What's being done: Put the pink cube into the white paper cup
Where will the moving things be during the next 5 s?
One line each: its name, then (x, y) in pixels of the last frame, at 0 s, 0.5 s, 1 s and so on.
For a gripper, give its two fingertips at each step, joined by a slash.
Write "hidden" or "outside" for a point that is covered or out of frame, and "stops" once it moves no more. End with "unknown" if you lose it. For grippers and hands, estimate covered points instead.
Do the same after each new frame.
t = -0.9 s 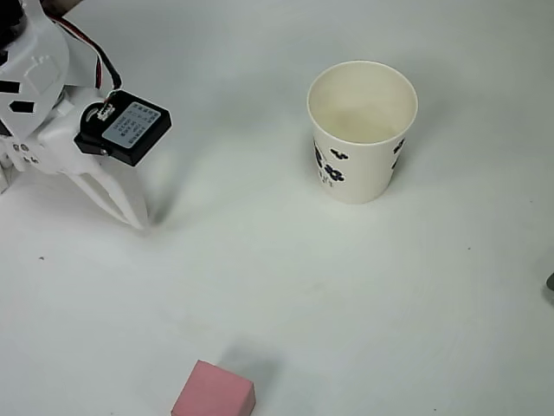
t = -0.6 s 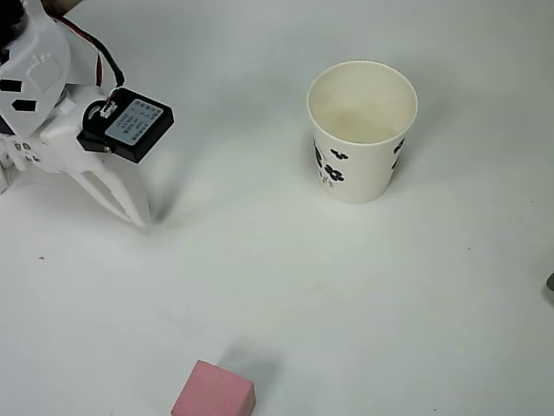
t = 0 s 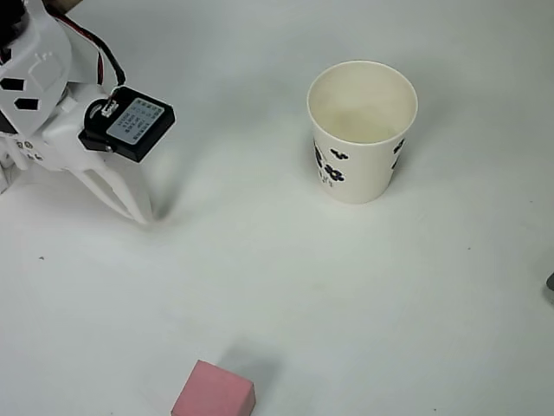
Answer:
pink cube: (214, 396) (214, 396) (214, 396) (214, 396) (214, 396) (214, 396) (214, 396) (214, 396) (214, 396) (208, 392) (203, 389)
white robot gripper: (144, 224)/(151, 222) (125, 221)/(132, 220) (118, 227)/(129, 229) (117, 248)/(145, 258) (136, 285)/(184, 307) (156, 320)/(217, 346) (148, 333)/(241, 371) (156, 357)/(255, 396) (160, 373)/(259, 411) (165, 370)/(250, 403) (171, 367)/(242, 395)

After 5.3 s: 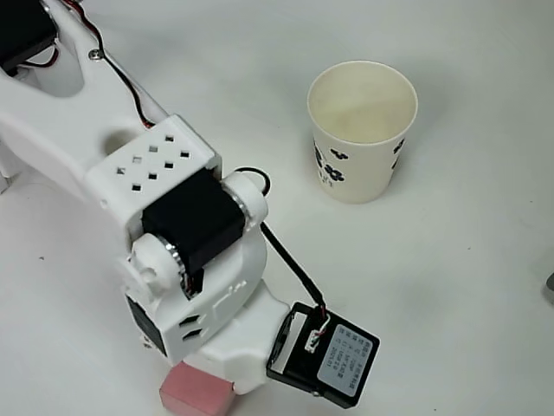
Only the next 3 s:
pink cube: (200, 387) (243, 329) (284, 224) (310, 149) (336, 112) (362, 75) (364, 101)
white robot gripper: (174, 365)/(237, 391) (211, 309)/(284, 327) (248, 211)/(325, 221) (273, 142)/(349, 144) (298, 110)/(372, 105) (324, 79)/(395, 65) (315, 69)/(403, 51)

